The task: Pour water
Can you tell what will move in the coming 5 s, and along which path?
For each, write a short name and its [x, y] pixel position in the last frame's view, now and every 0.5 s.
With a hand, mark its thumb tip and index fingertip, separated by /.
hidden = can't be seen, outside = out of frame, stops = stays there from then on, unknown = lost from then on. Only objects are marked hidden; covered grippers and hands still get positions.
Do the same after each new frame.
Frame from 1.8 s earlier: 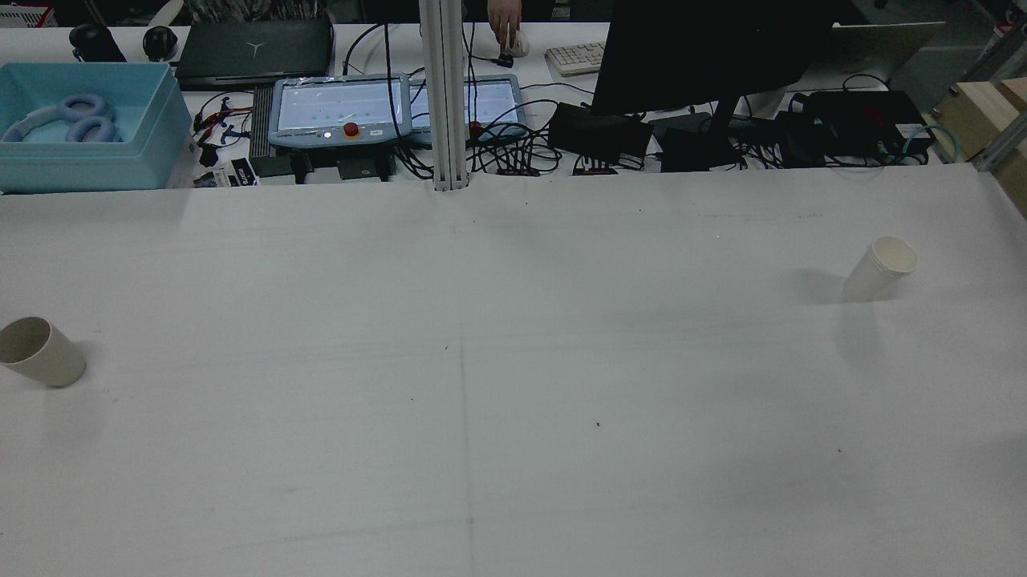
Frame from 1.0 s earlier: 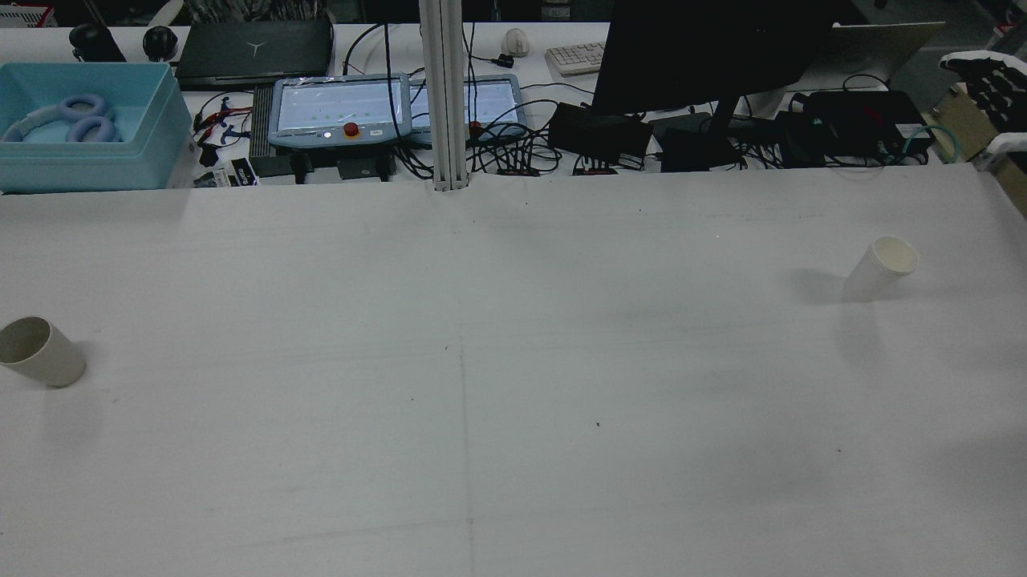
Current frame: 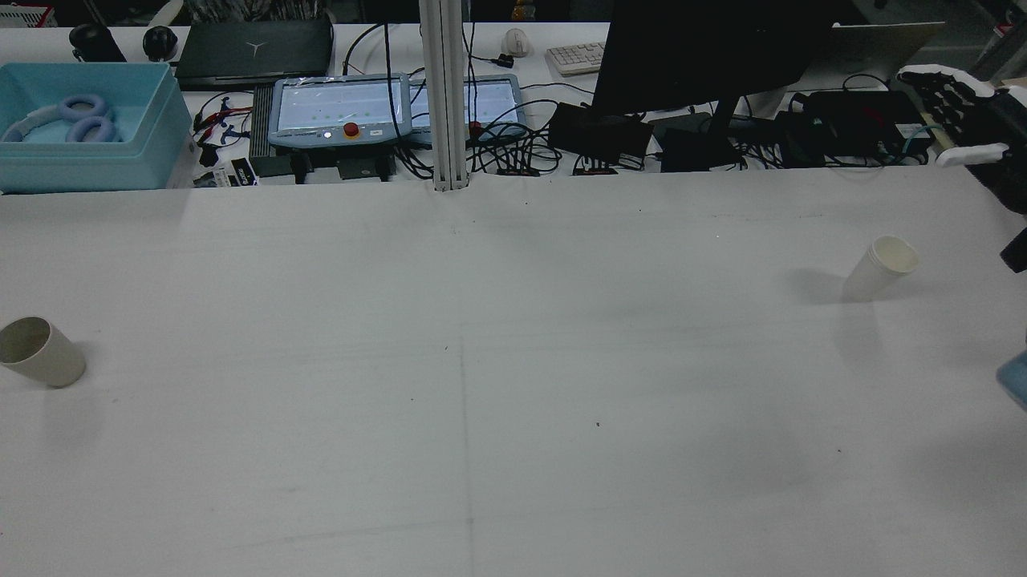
beige paper cup: [40, 351] [40, 351] [40, 351] [40, 351] [34, 355] [32, 357] [38, 338] [50, 314] [68, 287] [69, 271] [57, 264]
left robot hand: outside outside [1, 404]/[27, 289] [19, 410]/[53, 294] [25, 406]/[65, 331] [27, 407]/[63, 335] [34, 387]/[68, 312] [52, 359]/[80, 287] [84, 323]/[99, 263] [95, 302]/[105, 251] [90, 291]/[101, 250]
right robot hand: [939, 162]/[899, 72] [939, 171]/[900, 79] [934, 170]/[899, 79] [940, 173]/[904, 79] [948, 179]/[914, 86] [954, 177]/[922, 82] [984, 187]/[956, 95] [992, 214]/[967, 128] [975, 259]/[953, 181] [942, 284]/[922, 210] [896, 294]/[877, 220]

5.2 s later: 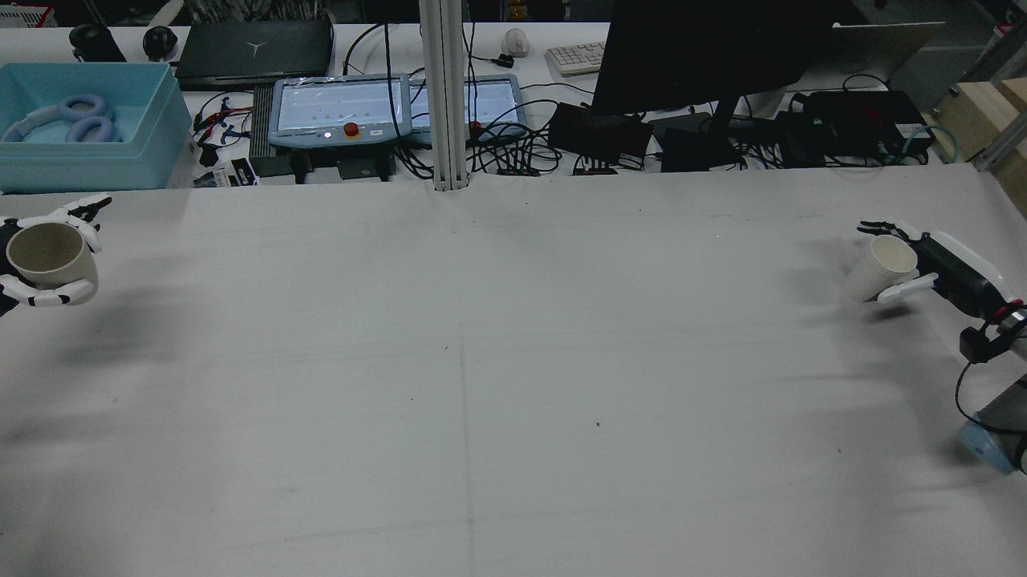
beige paper cup: [53, 261] [65, 257] [130, 256] [304, 262] [413, 285] [522, 332] [565, 334] [563, 325] [538, 310] [513, 296] [428, 283]
white paper cup: [879, 269] [876, 241] [868, 202] [853, 145] [842, 136] [802, 111] [709, 168] [652, 220] [663, 207] [673, 194] [672, 227]
left robot hand: [88, 287]/[100, 250] [101, 283]/[111, 246] [163, 284]/[173, 248] [327, 296]/[339, 260] [434, 321]/[436, 266] [539, 369]/[535, 302] [578, 369]/[579, 305] [578, 360]/[578, 296] [554, 345]/[553, 282] [530, 330]/[528, 268] [448, 314]/[449, 259]
right robot hand: [879, 298]/[860, 224] [862, 270]/[859, 198] [844, 231]/[853, 162] [824, 177]/[838, 109] [813, 168]/[823, 97] [780, 149]/[778, 71] [708, 205]/[687, 132] [664, 250]/[638, 178] [671, 239]/[649, 163] [678, 227]/[660, 148] [745, 218]/[731, 145]

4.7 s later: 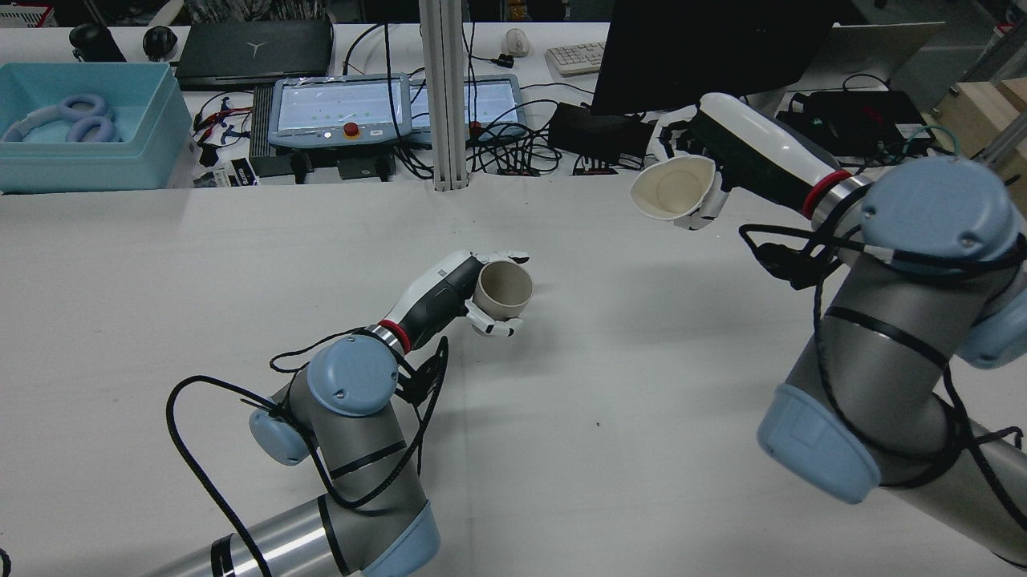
beige paper cup: [502, 290] [377, 277] [252, 265] [135, 257] [88, 289] [68, 321] stops
white paper cup: [677, 189] [669, 252] [661, 315] [649, 372] [607, 370] [618, 373] [634, 373] [639, 373] [632, 374] [627, 375] [618, 298]
long metal reacher tool: hidden hidden hidden hidden hidden hidden hidden hidden [612, 189] [599, 219] [577, 177]
left robot hand: [520, 324]/[518, 263] [398, 308]/[401, 256] [277, 292]/[284, 250] [164, 281]/[175, 247] [120, 313]/[125, 279] [73, 359]/[113, 278] [66, 362]/[111, 271] outside outside outside outside
right robot hand: [680, 223]/[664, 143] [789, 214]/[776, 146] [898, 206]/[888, 149] [997, 205]/[988, 159] [1019, 260]/[988, 224] [1019, 268]/[1014, 232] [1019, 259]/[1013, 228] [1019, 248]/[1013, 223] outside [986, 115]/[975, 63] [991, 73]/[1004, 21]

